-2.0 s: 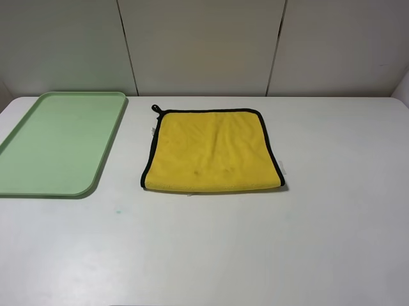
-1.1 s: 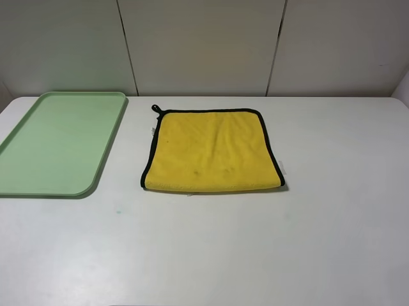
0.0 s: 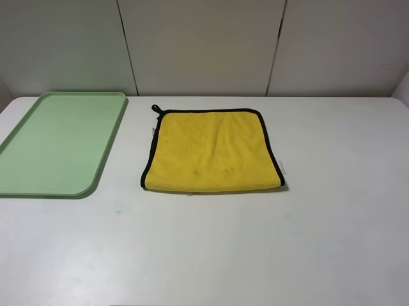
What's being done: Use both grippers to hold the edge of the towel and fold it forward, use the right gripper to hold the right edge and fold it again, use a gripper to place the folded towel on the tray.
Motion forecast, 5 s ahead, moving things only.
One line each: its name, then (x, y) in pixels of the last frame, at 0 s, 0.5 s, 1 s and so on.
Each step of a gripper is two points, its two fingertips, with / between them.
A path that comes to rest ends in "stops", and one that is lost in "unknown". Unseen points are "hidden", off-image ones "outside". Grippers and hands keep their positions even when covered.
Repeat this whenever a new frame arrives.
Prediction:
left gripper: outside outside outside (66, 181)/(42, 120) (86, 177)/(79, 117) (109, 183)/(110, 122) (121, 189)/(124, 134) (135, 192)/(138, 143) (154, 186)/(159, 139) (160, 184)/(166, 137) (160, 184)/(166, 136)
right gripper: outside outside (388, 173)/(407, 132) (351, 164)/(398, 121) (334, 169)/(370, 118) (312, 172)/(332, 121) (297, 175)/(314, 126) (287, 177)/(303, 131) (286, 178)/(302, 132) (287, 180)/(299, 133) (285, 183)/(295, 139)

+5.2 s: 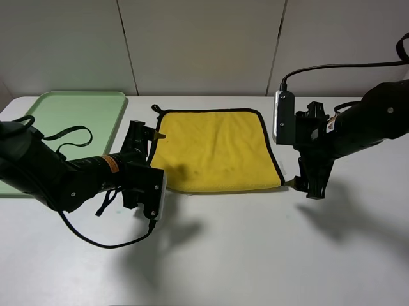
left gripper: (160, 184)/(166, 136) (160, 184)/(166, 136) (160, 184)/(166, 136) (160, 184)/(166, 136) (159, 183)/(165, 143) (155, 182)/(159, 155) (151, 182)/(153, 167) (146, 181)/(146, 178) (145, 173)/(145, 170) (141, 161)/(141, 157) (135, 143)/(134, 139)
right gripper: (284, 184)/(293, 143) (277, 191)/(285, 150) (273, 190)/(281, 152) (271, 190)/(278, 154) (272, 187)/(276, 164) (273, 185)/(276, 169) (274, 183)/(277, 173) (275, 181)/(277, 176) (279, 176)/(281, 172) (286, 164)/(288, 161) (291, 153)/(293, 149)

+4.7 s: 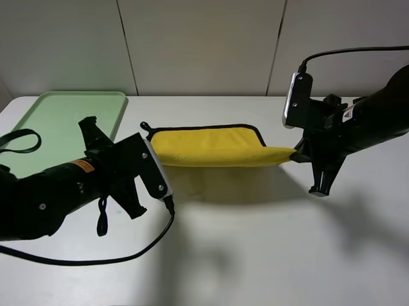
yellow towel with black trim: (210, 149) (209, 153) (208, 157) (202, 159) (199, 167) (198, 167) (194, 166) (195, 169) (195, 173) stops
left gripper: (138, 154)/(137, 150) (134, 136)/(132, 133) (142, 131)/(139, 128) (128, 135)/(126, 131) (130, 149)/(127, 146) (137, 141)/(135, 138) (134, 140)/(132, 136) (138, 146)/(129, 138) (141, 153)/(125, 139) (143, 157)/(123, 140) (142, 156)/(122, 139)
right gripper: (290, 157)/(292, 154) (291, 150)/(293, 147) (292, 153)/(294, 150) (287, 151)/(288, 148) (278, 148)/(279, 144) (272, 151)/(274, 148) (268, 150)/(270, 147) (263, 153)/(273, 144) (257, 157)/(276, 142) (254, 159)/(278, 140) (254, 163)/(278, 143)

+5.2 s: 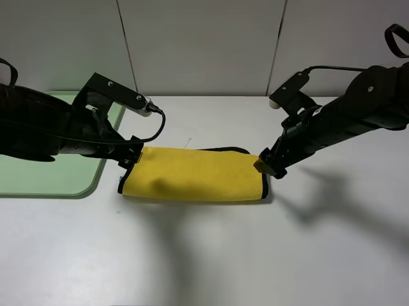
left gripper: (142, 156)/(121, 139) (142, 156)/(121, 139) (142, 156)/(121, 139) (142, 156)/(122, 139) (143, 157)/(123, 139) (144, 157)/(123, 140) (153, 155)/(126, 142) (162, 154)/(128, 146) (167, 155)/(129, 148) (163, 163)/(129, 150) (159, 171)/(128, 152)
right gripper: (254, 165)/(277, 145) (255, 159)/(284, 141) (293, 179)/(335, 157) (330, 202)/(378, 180) outside outside outside outside outside outside outside

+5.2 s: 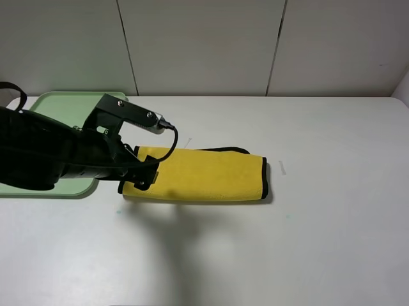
left gripper: (157, 175)/(127, 152) (159, 188)/(129, 157) (164, 173)/(130, 158) (152, 161)/(120, 158) (146, 160)/(117, 158) (148, 165)/(119, 161) (149, 170)/(120, 164) (151, 173)/(121, 167) (152, 171)/(124, 167) (145, 170)/(130, 167) (139, 171)/(133, 168)

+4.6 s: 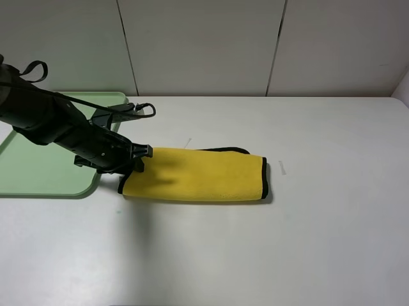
yellow towel with black trim: (195, 175) (195, 175) (194, 175) (194, 176) (193, 171) (192, 165) (192, 160) (196, 164) (209, 171) (213, 175) (216, 175)
left gripper: (142, 170)/(132, 168) (138, 171)/(134, 169) (136, 172)/(133, 170) (137, 168)/(133, 166) (143, 154)/(140, 151) (151, 136)/(147, 134) (160, 122)/(156, 121) (173, 127)/(169, 126) (202, 142)/(198, 140) (219, 159)/(215, 158) (230, 158)/(226, 157)

